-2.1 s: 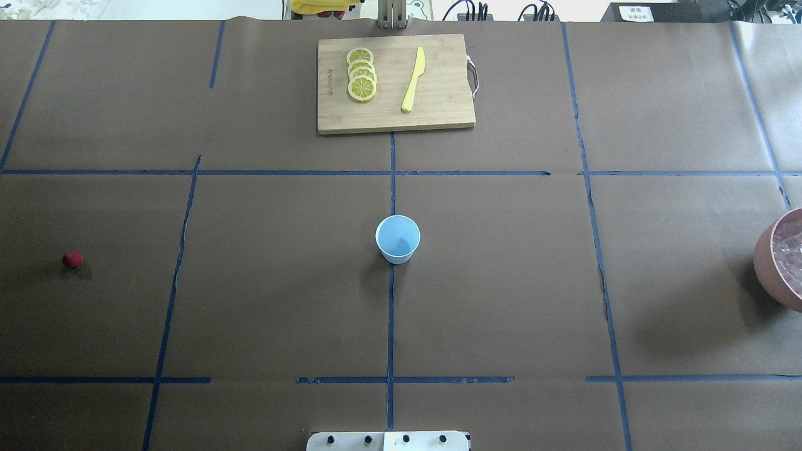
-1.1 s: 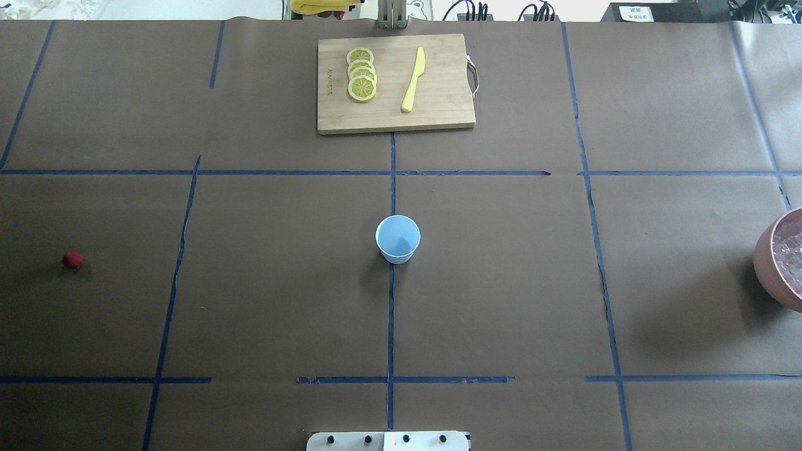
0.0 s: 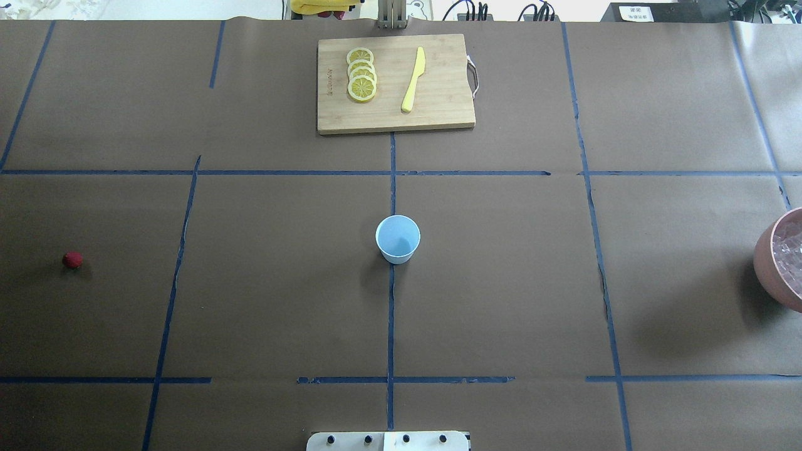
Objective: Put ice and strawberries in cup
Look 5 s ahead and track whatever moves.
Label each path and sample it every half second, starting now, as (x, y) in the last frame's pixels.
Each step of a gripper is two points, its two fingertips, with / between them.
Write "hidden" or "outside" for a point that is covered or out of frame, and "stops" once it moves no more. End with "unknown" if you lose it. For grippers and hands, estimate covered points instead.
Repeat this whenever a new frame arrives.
clear ice cube: hidden hidden hidden hidden hidden hidden hidden hidden hidden (638, 185) (498, 199)
right gripper: outside outside outside outside outside outside outside outside outside (636, 181)/(642, 189) (492, 197)/(505, 202)

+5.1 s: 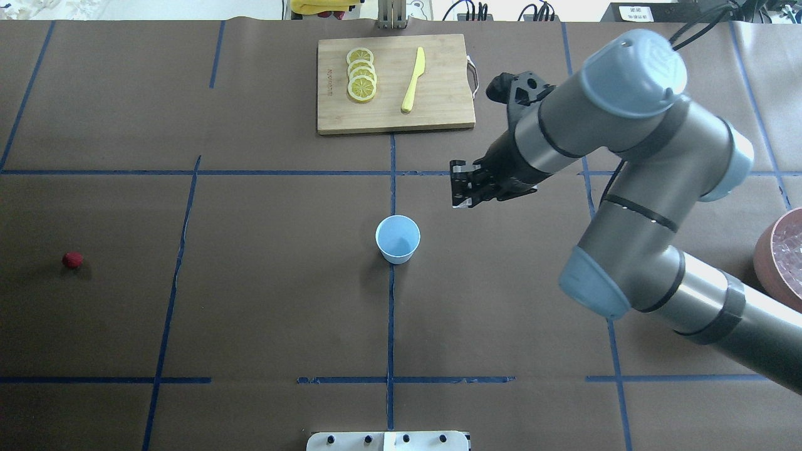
clear ice cube: (460, 203) (408, 223) (399, 239) stops
right gripper: (454, 202)/(469, 205) (401, 221)/(417, 224) (384, 230)/(414, 234) (421, 205)/(463, 214) (541, 174)/(583, 187) (700, 193)/(732, 207) (781, 214)/(801, 229) outside outside outside outside

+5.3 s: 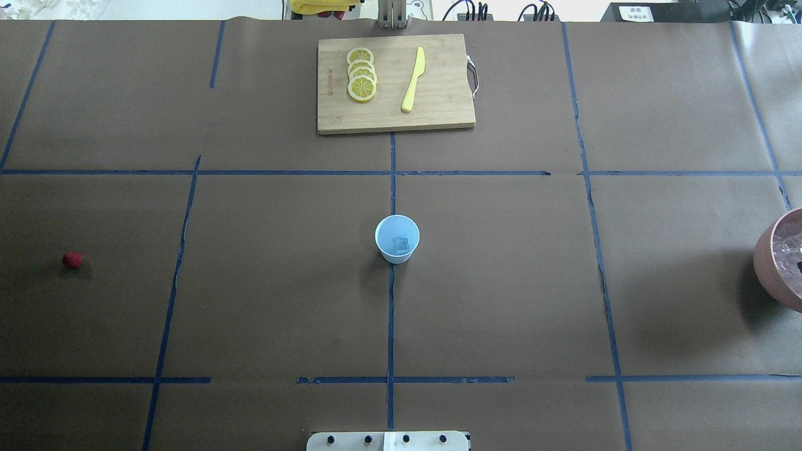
clear ice cube: hidden hidden (772, 233) (649, 227) (491, 220) (411, 216) (398, 230) (392, 248) stops
right gripper: (798, 264)/(801, 276) (784, 247)/(792, 259) (770, 229)/(782, 242) (643, 220)/(656, 233) (484, 214)/(498, 227) (403, 211)/(417, 223) (391, 220)/(408, 232) (386, 227)/(411, 242) (412, 218)/(441, 235) (513, 194)/(544, 207) outside

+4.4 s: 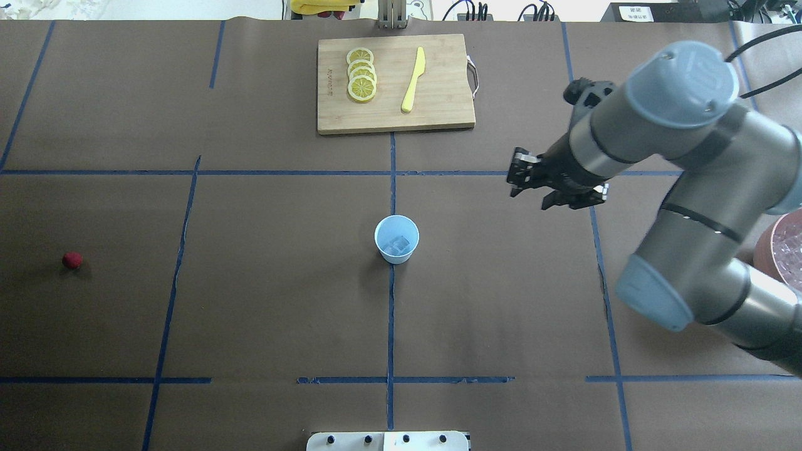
clear ice cube: hidden hidden hidden hidden hidden hidden hidden hidden (777, 210) (703, 191) (564, 195)
right gripper: (513, 194)/(544, 207) outside outside outside outside outside (797, 256)/(801, 266) outside (781, 205)/(778, 218) (705, 186)/(705, 198) (562, 191)/(569, 202)

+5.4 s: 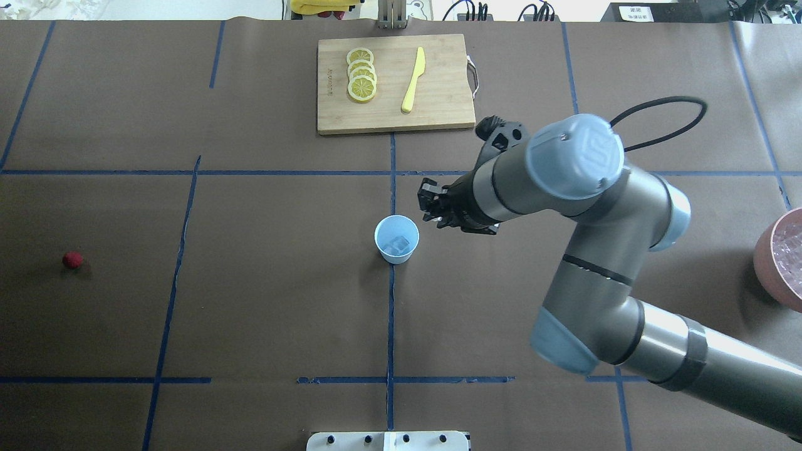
clear ice cube: (431, 219) (397, 238) (392, 243) stops
red strawberry: (73, 261) (73, 261) (73, 261) (73, 261) (73, 261) (74, 260) (76, 259) (126, 251) (258, 235) (376, 222) (390, 231)
left gripper: outside outside outside (14, 215)/(8, 223) (74, 233)/(72, 245) (86, 242)/(82, 255) (88, 250)/(82, 261) (137, 242)/(130, 253) (268, 228)/(257, 237) (385, 216)/(370, 223) (403, 217)/(376, 225)
right gripper: (425, 217)/(440, 225) (388, 233)/(405, 241) (378, 222)/(418, 244) (472, 162)/(523, 195) (605, 143)/(655, 172) (638, 144)/(688, 170) (651, 149)/(700, 173) (658, 147)/(708, 171) (676, 142)/(725, 164) (692, 138)/(741, 158) (692, 138)/(741, 158)

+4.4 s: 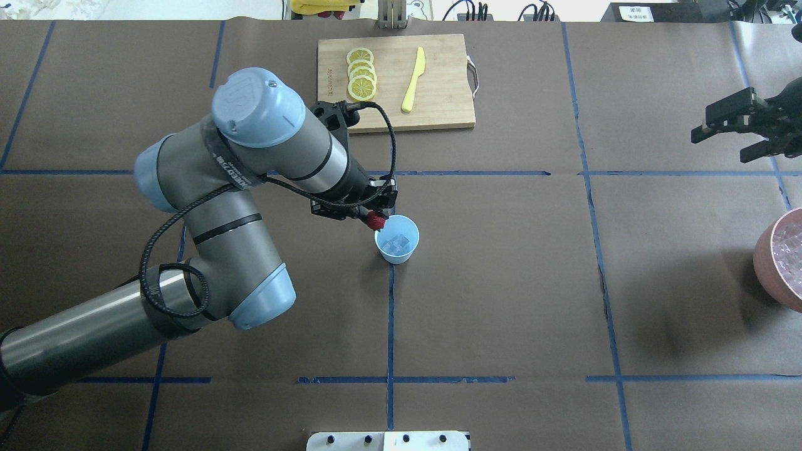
red strawberry: (375, 220) (388, 230) (401, 239) stops
left gripper: (383, 215)/(370, 223) (401, 217)/(375, 225) (417, 216)/(380, 226) (307, 178)/(270, 186) (184, 142)/(148, 145) outside outside outside outside outside outside
right gripper: (692, 138)/(741, 158) (692, 138)/(741, 158) (694, 138)/(743, 157) (745, 129)/(772, 148) (800, 120)/(801, 140) outside outside outside outside outside outside

